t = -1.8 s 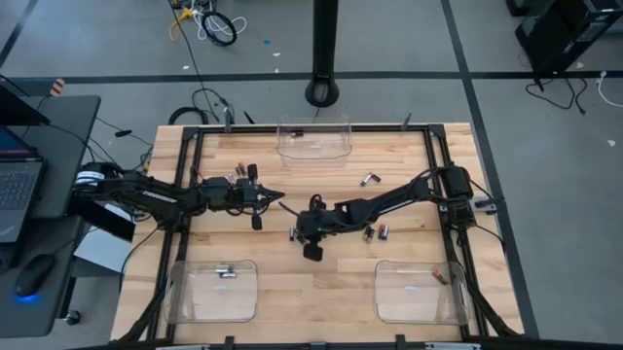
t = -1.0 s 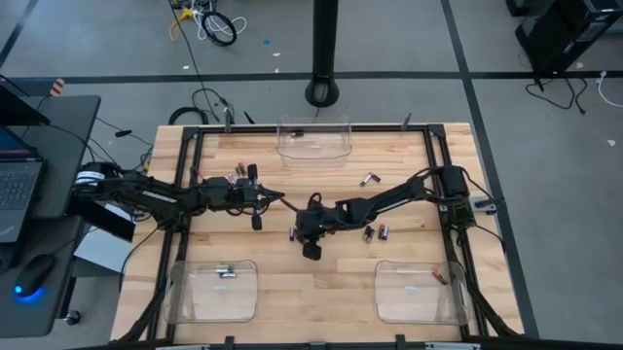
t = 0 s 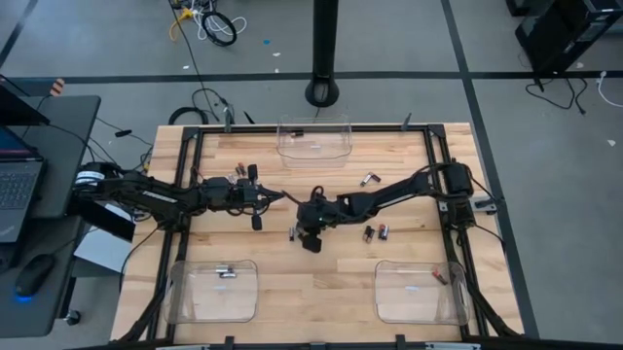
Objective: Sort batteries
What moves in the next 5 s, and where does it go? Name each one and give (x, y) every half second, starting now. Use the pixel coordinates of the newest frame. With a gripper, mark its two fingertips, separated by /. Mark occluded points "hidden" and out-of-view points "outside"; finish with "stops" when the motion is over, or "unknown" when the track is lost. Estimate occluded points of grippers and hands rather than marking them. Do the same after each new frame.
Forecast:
robot's right gripper: (297, 227)/(297, 225) (298, 232)/(299, 229) (297, 233)/(297, 233) (305, 227)/(305, 226) (321, 202)/(323, 196) (326, 197)/(328, 193) (325, 199)/(327, 194) (332, 201)/(334, 194) (334, 199)/(335, 194) (336, 202)/(337, 198) (348, 212)/(349, 208)

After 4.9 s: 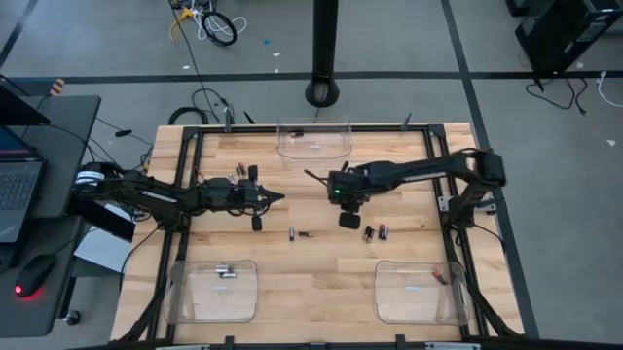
robot's right gripper: (343, 208)/(343, 204) (382, 234)/(383, 230) (414, 264)/(416, 261) (417, 284)/(418, 280) (414, 285)/(414, 280) (414, 287)/(415, 281) (399, 243)/(401, 235) (371, 227)/(376, 218) (365, 233)/(373, 217) (363, 240)/(370, 222) (362, 237)/(369, 221)

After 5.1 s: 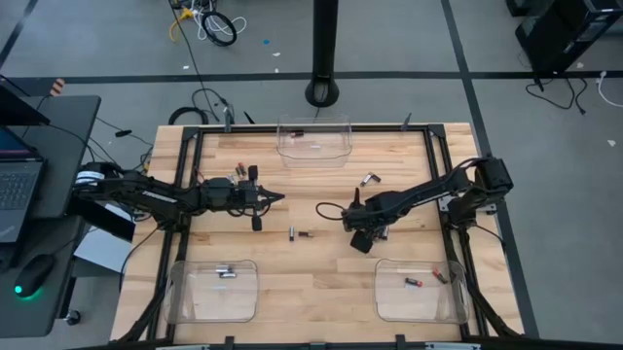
copper and black battery: hidden hidden (388, 233) (396, 232) (406, 232) (416, 231) (426, 231) (431, 230) stops
orange and black battery: (381, 231) (382, 231) (392, 230) (405, 229) (418, 229) (430, 228) (435, 227) stops
silver battery: (386, 233) (386, 233) (404, 232) (422, 231) (432, 231) (438, 230) stops
robot's right gripper: (362, 236)/(369, 221) (362, 232)/(365, 227) (347, 224)/(348, 221) (314, 157)/(315, 154) (310, 138)/(311, 136) (311, 139)/(313, 137) (311, 137)/(313, 135) (311, 137)/(313, 134) (311, 137)/(313, 134) (310, 137)/(314, 133) (306, 125)/(309, 120)

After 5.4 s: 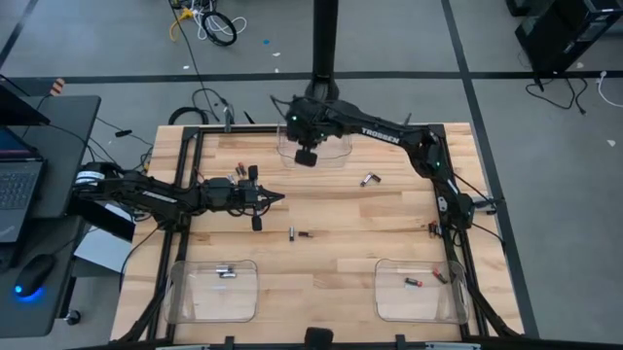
orange and black battery: (435, 227) (435, 227) (435, 227) (435, 227) (435, 227) (435, 227) (435, 227) (427, 228) (419, 229) (412, 229) (410, 229)
robot's right gripper: (302, 140)/(303, 140) (305, 155)/(305, 155) (345, 182)/(345, 182) (405, 207)/(405, 207) (427, 224)/(427, 224) (431, 227)/(431, 227) (436, 230)/(436, 230) (422, 230)/(422, 230) (394, 210)/(394, 209) (363, 191)/(363, 191) (362, 198)/(362, 197)

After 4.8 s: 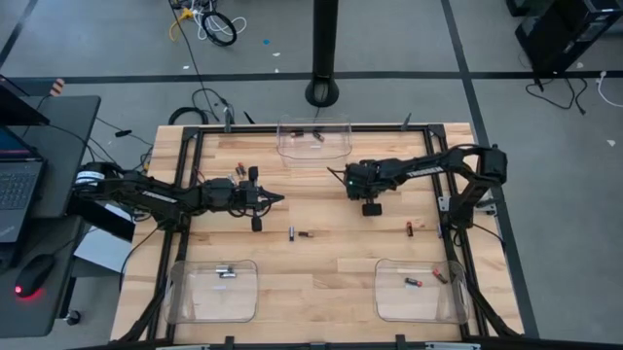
orange and black battery: (410, 229) (410, 229) (415, 229) (420, 229) (426, 228) (434, 228) stops
robot's right gripper: (363, 193)/(362, 193) (362, 201)/(362, 198) (361, 234)/(363, 221) (360, 232)/(361, 224) (354, 226)/(354, 223) (326, 197)/(326, 194) (312, 142)/(313, 139) (311, 142)/(313, 140) (319, 141)/(321, 139) (321, 143)/(323, 141) (316, 146)/(318, 144)

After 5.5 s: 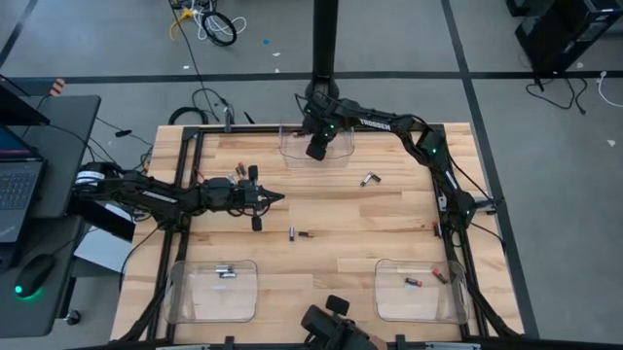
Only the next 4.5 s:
robot's left gripper: (285, 196)/(285, 197) (285, 196)/(285, 197) (285, 196)/(285, 197) (285, 196)/(285, 197) (285, 196)/(285, 197) (285, 196)/(285, 197) (285, 196)/(285, 196) (283, 196)/(283, 196) (246, 184)/(246, 184) (238, 181)/(240, 186)
robot's right gripper: (313, 147)/(315, 143) (312, 146)/(313, 143) (323, 160)/(323, 159) (362, 190)/(362, 189) (413, 209)/(413, 208) (426, 221)/(426, 221) (429, 222)/(429, 222) (375, 222)/(375, 222) (349, 216)/(349, 216) (348, 217)/(348, 217)

